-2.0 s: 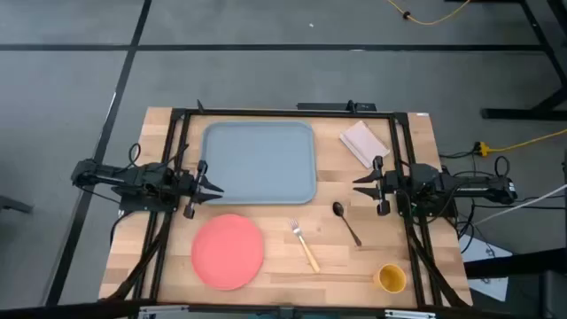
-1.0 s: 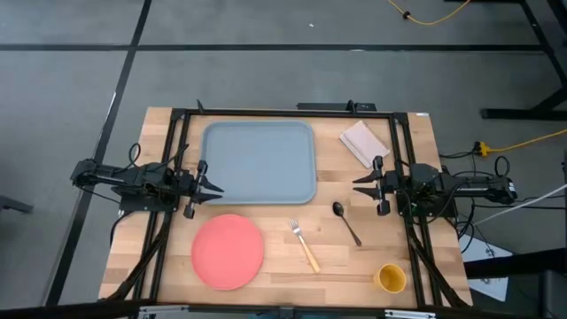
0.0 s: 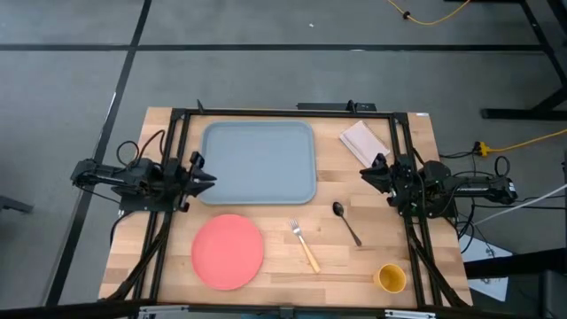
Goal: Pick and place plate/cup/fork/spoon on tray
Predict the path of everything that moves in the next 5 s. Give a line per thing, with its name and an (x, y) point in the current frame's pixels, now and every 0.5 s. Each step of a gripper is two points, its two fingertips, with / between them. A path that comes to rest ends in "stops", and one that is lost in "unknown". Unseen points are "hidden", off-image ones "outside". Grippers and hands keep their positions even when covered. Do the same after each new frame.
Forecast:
pink plate: (228, 252) (228, 252) (228, 252) (228, 252) (228, 252) (228, 254) (230, 256) (231, 255) (233, 256) (234, 259) (240, 241)
robot's left gripper: (216, 179)/(215, 183) (221, 188)/(219, 191) (233, 212)/(231, 215) (209, 219)/(211, 221) (207, 223)/(209, 226) (208, 225)/(210, 227) (208, 228)/(210, 230) (209, 228)/(210, 231) (210, 233)/(211, 236) (212, 233)/(212, 234) (222, 226)/(222, 226)

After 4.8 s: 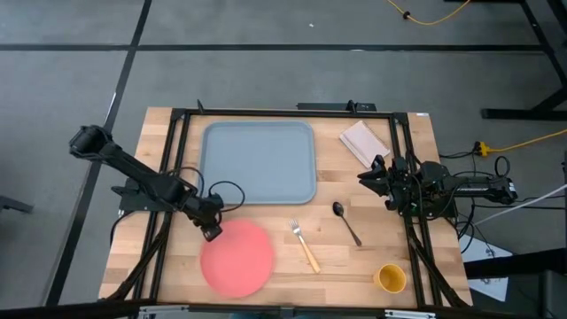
pink plate: (237, 258) (246, 216) (255, 174) (256, 166) stops
robot's left gripper: (217, 230)/(217, 230) (230, 203)/(230, 203) (228, 164)/(228, 164) (226, 160)/(227, 160) (223, 155)/(226, 156) (241, 182)/(242, 184) (233, 202)/(233, 205) (231, 201)/(230, 205) (233, 194)/(233, 198) stops
robot's right gripper: (360, 181)/(358, 176) (360, 181)/(358, 176) (361, 180)/(359, 175) (361, 180)/(359, 176) (361, 181)/(359, 176) (401, 195)/(395, 189) (385, 213)/(378, 208) (366, 215)/(367, 210) (393, 248)/(395, 243) (397, 267)/(398, 260) (397, 268)/(398, 262)

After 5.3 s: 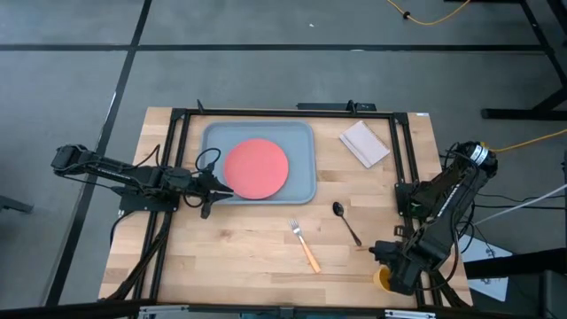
yellow cup: (390, 278) (388, 277) (386, 276) (377, 263) (342, 197) (316, 152) (298, 137) (296, 138) (299, 140) stops
robot's left gripper: (233, 192)/(233, 195) (233, 192)/(233, 195) (233, 192)/(233, 196) (233, 192)/(233, 195) (233, 184)/(233, 187) (232, 179)/(233, 183) (231, 174)/(232, 178) stops
robot's right gripper: (394, 268)/(395, 261) (390, 267)/(391, 261) (384, 273)/(384, 266) (386, 258)/(386, 258) (344, 199)/(344, 198) (328, 140)/(328, 140) (305, 129)/(305, 129) (302, 137)/(302, 136) (305, 135)/(305, 135) (306, 136)/(307, 135) (300, 130)/(302, 129)

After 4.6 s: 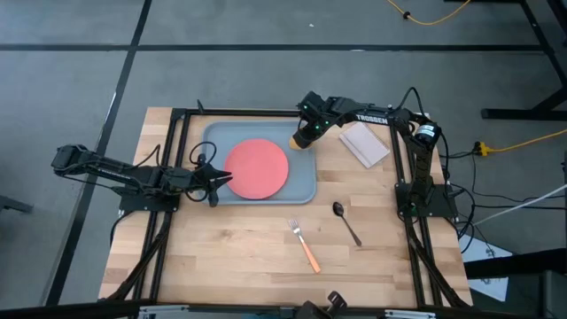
robot's right gripper: (306, 136)/(307, 135) (301, 129)/(302, 128) (305, 133)/(306, 132) (304, 135)/(305, 134) (305, 134)/(306, 133) (306, 140)/(308, 139) (303, 133)/(307, 130) (300, 133)/(305, 128) (318, 186)/(323, 181) (338, 209)/(344, 204) (342, 222)/(347, 217)

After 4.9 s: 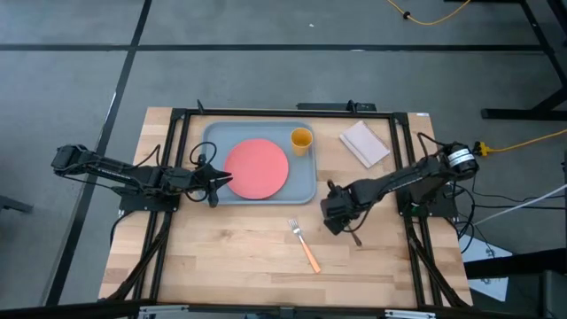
pink plate: (256, 168) (256, 168) (256, 168) (256, 168) (256, 168) (254, 168) (252, 168) (251, 167) (244, 162) stops
robot's right gripper: (342, 220)/(348, 215) (336, 216)/(342, 211) (291, 189)/(295, 184) (289, 178)/(293, 172) (290, 184)/(293, 177) (282, 182)/(285, 176) (284, 190)/(287, 184) (278, 186)/(281, 180) (273, 179)/(277, 174) (312, 194)/(317, 189) (306, 164)/(312, 159)

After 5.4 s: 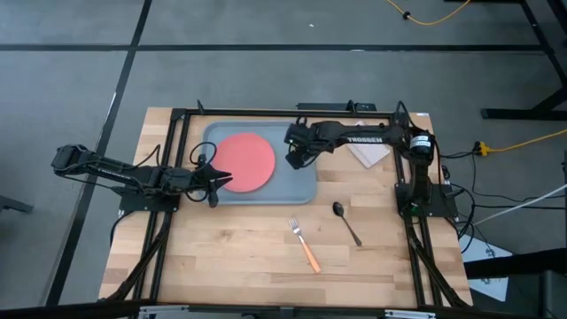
dark metal spoon: (346, 223) (346, 223) (346, 223) (346, 223) (346, 223) (346, 224) (345, 224) hidden hidden (302, 171) (303, 172)
robot's right gripper: (303, 151)/(309, 147) (298, 145)/(303, 141) (313, 176)/(319, 171) (326, 203)/(333, 199) (342, 224)/(349, 220) (343, 226)/(347, 223) (337, 222)/(337, 221) (310, 184)/(310, 184) (300, 171)/(301, 171) stops

